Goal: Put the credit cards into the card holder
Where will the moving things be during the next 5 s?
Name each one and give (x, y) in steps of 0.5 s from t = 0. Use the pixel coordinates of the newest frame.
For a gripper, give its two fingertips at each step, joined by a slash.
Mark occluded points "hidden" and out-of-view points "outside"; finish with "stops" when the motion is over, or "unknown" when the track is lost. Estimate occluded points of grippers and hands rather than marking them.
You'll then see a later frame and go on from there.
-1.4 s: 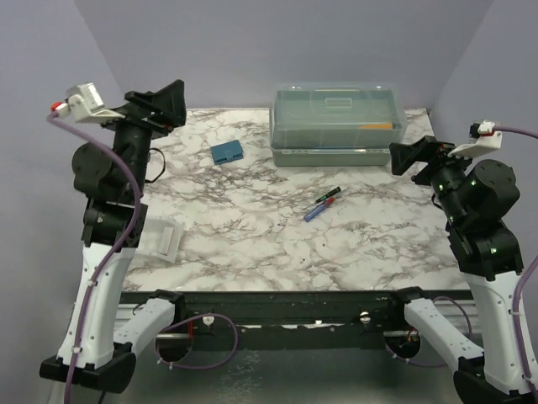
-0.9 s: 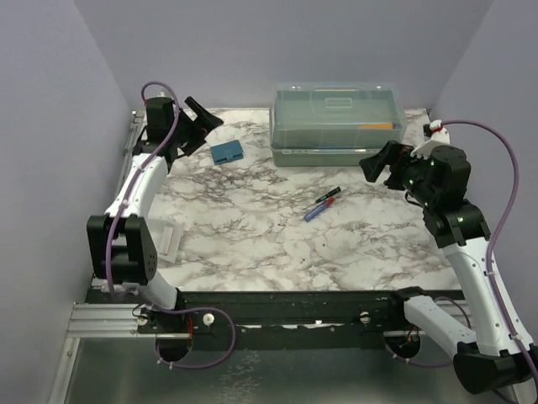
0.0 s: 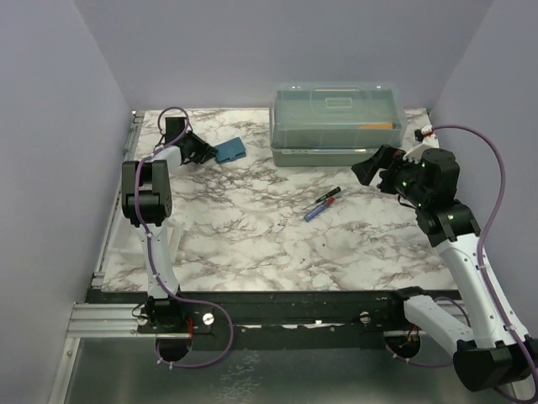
blue card holder: (230, 151) (231, 151) (232, 151) (237, 163) (261, 218) (256, 228) (254, 221) (284, 221) (311, 214) (311, 216) (302, 208)
robot's left gripper: (213, 154)/(215, 150) (218, 161)/(222, 153) (227, 160)/(229, 155) (229, 171)/(229, 171) (254, 229)/(254, 229) (253, 229)/(253, 229) (254, 224)/(254, 224) (247, 201)/(266, 192) (288, 212)/(300, 209) (295, 212)/(301, 210) (302, 213)/(303, 213)
robot's right gripper: (355, 165)/(380, 172) (340, 183)/(362, 190) (335, 182)/(355, 190) (300, 201)/(324, 202) (269, 237)/(289, 222) (262, 247)/(275, 220) (255, 224)/(259, 219) (277, 224)/(277, 224) (322, 205)/(322, 205) (314, 213)/(314, 213) (312, 210)/(313, 210)

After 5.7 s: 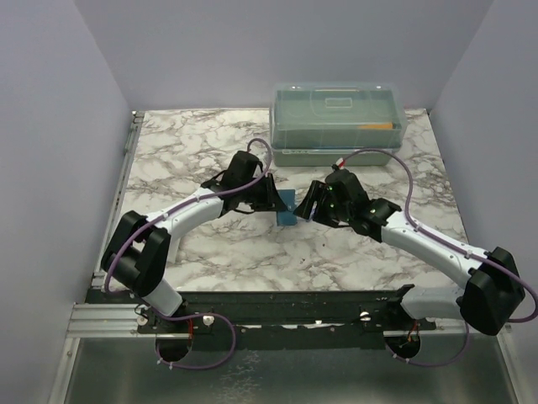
blue card holder: (286, 207) (282, 211) (279, 215) (278, 217) (279, 214) (283, 214) (289, 219) (290, 229) (290, 231) (292, 232) (295, 235)
robot's left gripper: (283, 208)/(285, 208) (278, 212)/(280, 212) (278, 215)/(281, 215) (274, 221)/(276, 221) (276, 212)/(278, 212) (281, 212)/(283, 213) (286, 219)/(288, 219) (266, 228)/(289, 229) (267, 224)/(288, 226) (271, 238)/(272, 238) (276, 242)/(276, 242)
robot's right gripper: (297, 210)/(313, 216) (287, 211)/(300, 215) (283, 208)/(293, 212) (283, 217)/(288, 219) (305, 237)/(305, 237) (290, 227)/(306, 229) (305, 220)/(305, 220) (303, 235)/(303, 235) (301, 237)/(301, 237) (326, 241)/(330, 242) (308, 227)/(327, 231)

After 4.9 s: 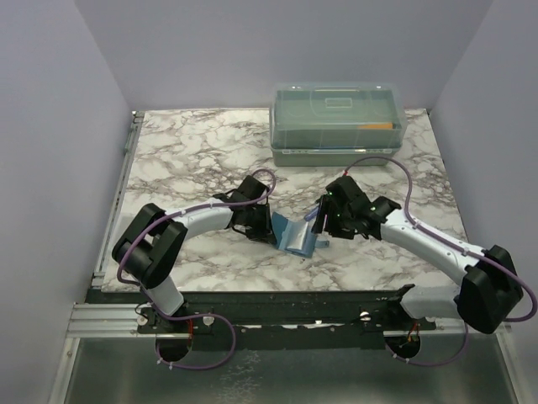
robot's left gripper: (275, 242)/(276, 242) (276, 243)/(276, 243) (278, 246)/(278, 245) (262, 245)/(276, 240) (274, 232)/(282, 229) (273, 244)/(275, 244) (273, 244)/(275, 244) (274, 245)/(275, 244) (274, 245)/(276, 244) (266, 246)/(276, 243) (268, 241)/(276, 238)
robot's right gripper: (315, 229)/(333, 233) (296, 226)/(314, 231) (281, 229)/(290, 231) (277, 230)/(288, 234) (279, 231)/(288, 235) (295, 234)/(308, 239) (298, 241)/(310, 246) (291, 238)/(301, 242) (278, 233)/(290, 237) (286, 234)/(292, 236) (282, 230)/(295, 233)

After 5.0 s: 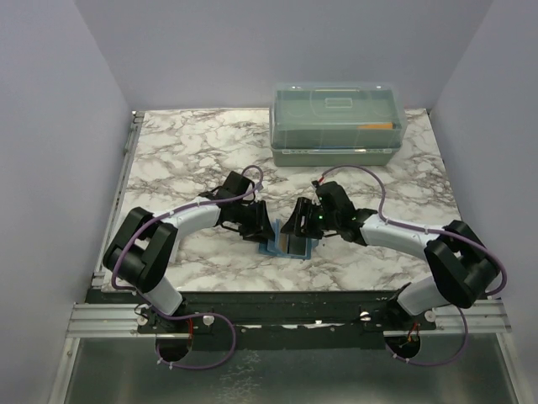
blue card holder: (287, 240) (294, 240) (300, 241) (301, 241) (299, 240) (301, 238) (303, 236) stops
robot's left gripper: (268, 241)/(276, 238) (270, 242)/(277, 240) (268, 243)/(279, 240) (268, 243)/(283, 238) (275, 242)/(288, 236) (285, 237)/(287, 236) (288, 234)/(288, 234) (293, 229)/(294, 229) (290, 233)/(291, 233) stops
robot's right gripper: (282, 230)/(295, 233) (278, 231)/(291, 233) (287, 236)/(291, 237) (301, 245)/(305, 245) (300, 243)/(301, 244) (300, 243)/(301, 244) (298, 243)/(305, 246) (296, 233)/(313, 238) (296, 224)/(314, 229) (295, 225)/(313, 229) (308, 226)/(326, 230)

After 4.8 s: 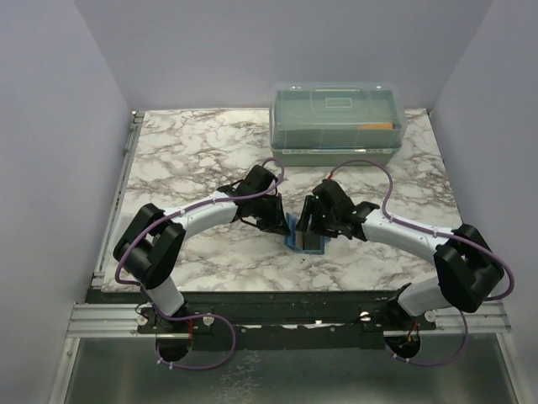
robot's right gripper: (299, 226)/(317, 230) (313, 230)/(332, 234) (296, 222)/(316, 225) (292, 223)/(311, 225) (298, 226)/(318, 229) (312, 235)/(333, 238) (296, 234)/(300, 235) (297, 239)/(299, 239) (296, 238)/(298, 239) (297, 239)/(299, 240) (301, 242)/(306, 243)

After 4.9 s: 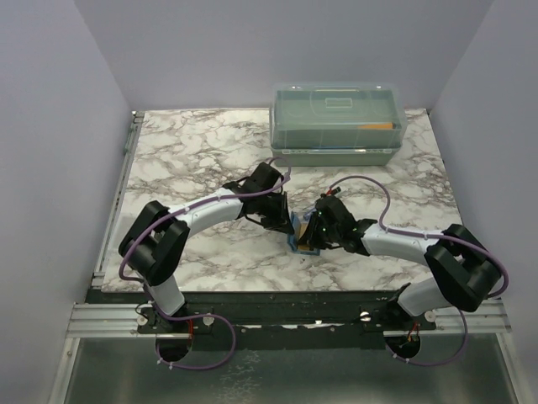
robot's left gripper: (293, 232)/(293, 232) (293, 232)/(293, 232) (290, 234)/(290, 234) (290, 232)/(290, 232) (290, 232)/(290, 232) (288, 231)/(288, 231) (273, 235)/(280, 235) (263, 216)/(284, 218) (202, 195)/(228, 186) (159, 208)/(191, 200) (142, 221)/(161, 202)
robot's right gripper: (299, 241)/(302, 242) (297, 230)/(313, 233) (290, 238)/(309, 238) (288, 241)/(307, 238) (295, 238)/(310, 237) (304, 241)/(324, 243) (305, 229)/(317, 231) (292, 235)/(299, 236) (290, 238)/(296, 238) stops

